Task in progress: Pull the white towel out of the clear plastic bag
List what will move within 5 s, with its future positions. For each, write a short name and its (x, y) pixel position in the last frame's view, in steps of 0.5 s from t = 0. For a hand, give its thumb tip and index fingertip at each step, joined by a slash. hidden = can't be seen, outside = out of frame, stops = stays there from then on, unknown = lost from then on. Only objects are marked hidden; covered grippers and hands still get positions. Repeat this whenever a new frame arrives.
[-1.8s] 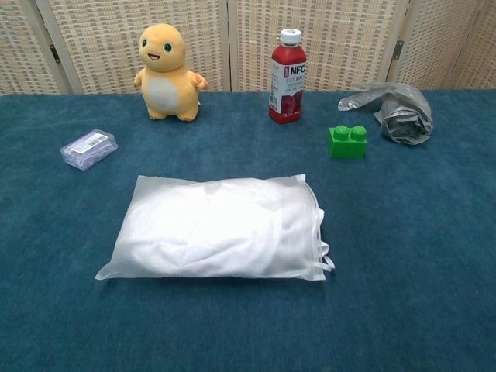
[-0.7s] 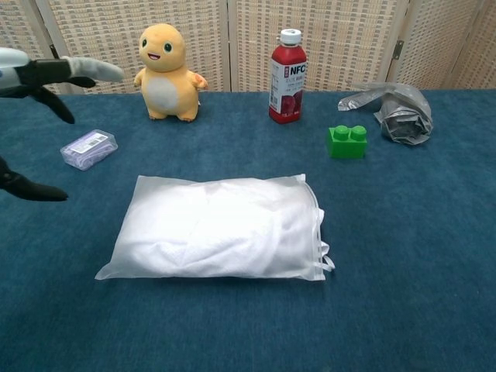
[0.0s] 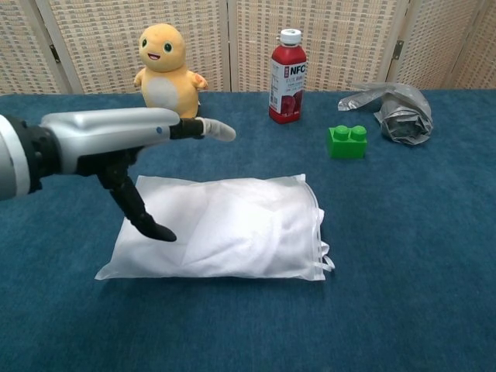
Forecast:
clear plastic bag: (220, 229) (220, 229) (220, 229) (220, 229) (222, 224) (226, 205) (228, 175) (237, 154) (239, 148) (239, 145) (240, 141)
white towel: (226, 229) (226, 229) (226, 229) (226, 228) (229, 223) (233, 202) (236, 171) (246, 149) (248, 144) (248, 140) (249, 136)
left robot hand: (174, 238)/(233, 137) (187, 250)/(242, 160) (198, 262)/(249, 180) (196, 266)/(245, 188) (205, 253)/(247, 189) (226, 228)/(251, 171) (227, 201)/(250, 140) (236, 182)/(261, 114) (237, 177)/(264, 106) (238, 174)/(264, 100) (240, 170)/(267, 94)
right robot hand: outside outside outside outside outside outside outside (484, 122)/(463, 64) (429, 118)/(408, 62) (388, 127)/(362, 71) (372, 130)/(337, 80)

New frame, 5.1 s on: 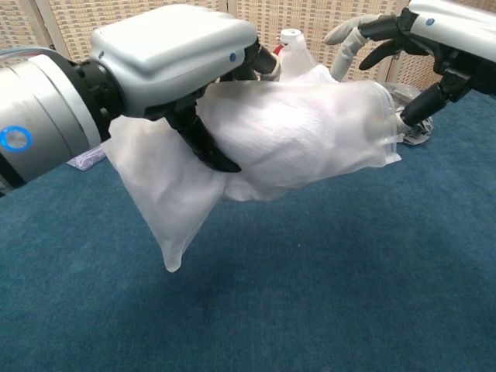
clear plastic bag: (240, 140) (239, 142) (233, 150) (217, 164) (207, 175) (215, 190) (227, 201) (253, 190) (266, 184) stops
white towel: (249, 136) (246, 138) (238, 146) (221, 160) (211, 170) (219, 185) (233, 196) (258, 185) (271, 180) stops
left robot hand: (240, 170)/(267, 93) (239, 172)/(266, 95) (233, 178)/(259, 102) (213, 188)/(238, 113) (193, 193)/(219, 116) (187, 200)/(227, 116) (188, 203)/(246, 107) (194, 213)/(249, 133) (209, 233)/(261, 169) (228, 259)/(280, 201) (241, 276)/(292, 222)
right robot hand: (370, 130)/(333, 81) (360, 128)/(327, 92) (345, 128)/(320, 98) (314, 126)/(295, 98) (279, 122)/(261, 100) (276, 132)/(265, 113) (295, 141)/(287, 124) (326, 143)/(319, 127) (341, 144)/(335, 127) stops

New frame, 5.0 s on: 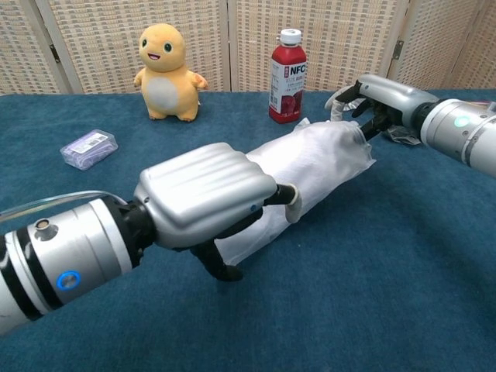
left robot hand: (241, 276)/(292, 222) (242, 285)/(293, 231) (231, 282)/(274, 233) (223, 279)/(263, 228) (218, 275)/(253, 228) (218, 271)/(242, 232) (220, 269)/(240, 233) (220, 270)/(238, 237) (218, 271)/(234, 239) (223, 260)/(232, 239) (226, 254)/(230, 242)
right robot hand: (342, 143)/(336, 127) (345, 146)/(341, 130) (348, 150)/(344, 133) (348, 150)/(343, 133) (348, 151)/(343, 134) (347, 151)/(342, 135) (346, 151)/(341, 135) (346, 152)/(341, 135) (346, 153)/(341, 137) stops

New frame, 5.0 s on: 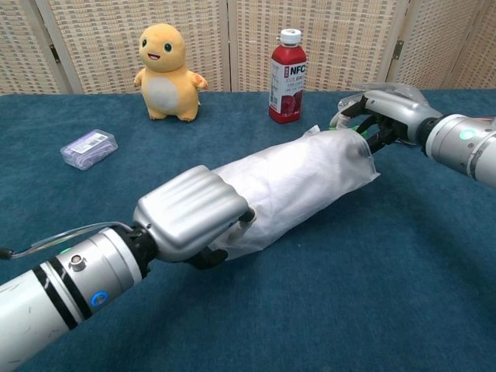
clear plastic bag: (271, 186) (273, 183) (273, 180) (272, 178) (266, 179) (244, 178) (204, 176) (178, 174) (162, 170) (162, 167) (175, 159)
white towel: (277, 184) (279, 181) (282, 178) (286, 176) (296, 173) (317, 162) (345, 145) (358, 138) (362, 139) (359, 151) (356, 166)
left robot hand: (226, 254)/(230, 242) (228, 245)/(223, 237) (223, 233)/(214, 228) (219, 224)/(208, 220) (201, 218)/(190, 215) (169, 206)/(159, 203) (130, 191)/(118, 188) (101, 187)/(89, 185) (86, 184)/(73, 182) (81, 187)/(77, 166) (74, 192)/(105, 94)
right robot hand: (347, 155)/(342, 139) (349, 152)/(344, 137) (356, 144)/(350, 131) (363, 141)/(356, 130) (375, 138)/(370, 128) (394, 119)/(389, 106) (410, 86)/(404, 73) (420, 66)/(414, 52) (422, 61)/(414, 46) (416, 64)/(405, 38) (407, 78)/(407, 33)

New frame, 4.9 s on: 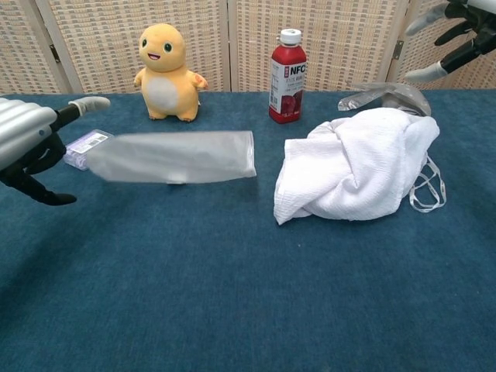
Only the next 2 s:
clear plastic bag: (174, 157) (178, 167) stops
left robot hand: (75, 199)/(109, 103) (67, 164)/(89, 57) (30, 166)/(45, 52) (0, 167)/(10, 48) outside
right robot hand: (406, 76)/(408, 33) (409, 87)/(404, 37) (456, 129)/(436, 71) (493, 163)/(463, 98) outside

